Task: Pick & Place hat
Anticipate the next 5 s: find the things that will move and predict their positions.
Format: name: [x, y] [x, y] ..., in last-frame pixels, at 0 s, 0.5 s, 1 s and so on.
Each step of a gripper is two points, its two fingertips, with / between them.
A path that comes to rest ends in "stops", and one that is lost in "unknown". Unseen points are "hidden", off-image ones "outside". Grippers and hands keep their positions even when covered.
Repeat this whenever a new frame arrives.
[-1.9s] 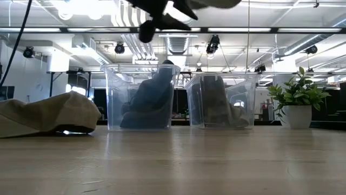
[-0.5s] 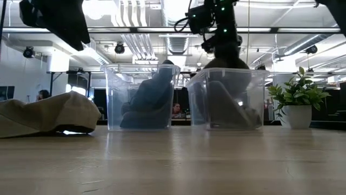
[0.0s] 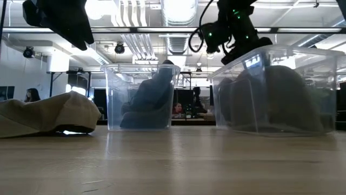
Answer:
beige baseball cap: [250, 97] [230, 96] [227, 96] stops
tan baseball cap: [49, 115] [49, 115] [49, 115] [49, 115] [68, 118] [85, 121] [93, 124] [97, 126] [100, 127] [115, 125] [129, 126]
clear plastic bin: [277, 91] [255, 93] [252, 93] stops
robot's left gripper: [86, 48]/[93, 42] [69, 56]/[75, 52] outside [34, 95]/[36, 99] [84, 111]/[93, 99] [85, 69]/[88, 63] [39, 120]/[41, 119] [47, 124]/[49, 113] [32, 124]/[30, 109] [66, 39]/outside [108, 33]/[105, 21]
robot's right gripper: [267, 86]/[267, 86] [245, 84]/[245, 84] [236, 57]/[235, 60] [232, 30]/[229, 37] [224, 12]/[222, 23] outside/[226, 14] outside [189, 59]/[213, 91] [136, 104]/[165, 125] [140, 66]/[162, 84] [205, 22]/[241, 60]

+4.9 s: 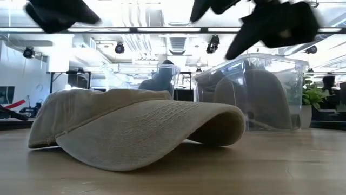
beige baseball cap: [225, 96] [225, 96] [225, 96] [225, 96] [225, 96] [225, 96] [225, 96] [223, 93] [214, 95] stops
tan baseball cap: [132, 126] [113, 126] [104, 118] [101, 104] [120, 77] [170, 30] [250, 41] [256, 54] [251, 73] [250, 69] [248, 56]
clear plastic bin: [250, 93] [250, 93] [250, 93] [250, 93] [250, 93] [250, 93] [250, 93] [250, 93] [240, 93] stops
robot's left gripper: [99, 16]/outside [93, 98]/[90, 94] [65, 118]/[58, 107] [51, 151]/[40, 142] [66, 118]/[56, 105] outside outside outside stops
robot's right gripper: [197, 28]/[226, 59] [197, 71]/[240, 107] [169, 95]/[208, 126] [147, 82]/[180, 118] [154, 54]/[161, 63] outside [257, 11]/[257, 11] [253, 37]/[253, 37] [245, 65]/[245, 65] [231, 51]/[234, 54] [235, 29]/[244, 39]

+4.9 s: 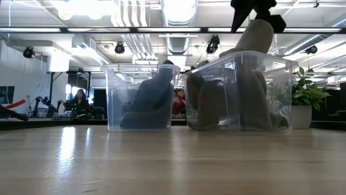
tan baseball cap: [249, 56] [246, 58] [244, 60] [246, 59] [250, 57] [250, 57] [250, 57] [250, 57] [249, 58] [246, 60] [244, 61]
robot's left gripper: outside outside outside outside outside outside outside outside outside [77, 7]/outside [71, 9]/outside
robot's right gripper: [231, 34]/[241, 43] [230, 9]/[238, 18] [201, 58]/[210, 62] [207, 95]/[215, 96] [209, 34]/[217, 41] outside outside outside outside/[293, 16] [299, 34]/[288, 48] [299, 38]/[288, 51]

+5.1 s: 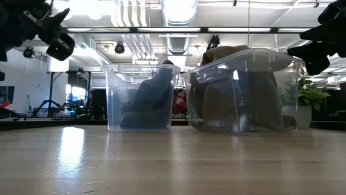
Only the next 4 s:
robot's left gripper: [68, 14]/outside [82, 46]/[73, 40] stops
robot's right gripper: [299, 38]/[288, 51] [300, 38]/[288, 51] [299, 38]/[288, 51] [299, 38]/[288, 51] [310, 17]/[290, 32] [300, 28]/[282, 39] stops

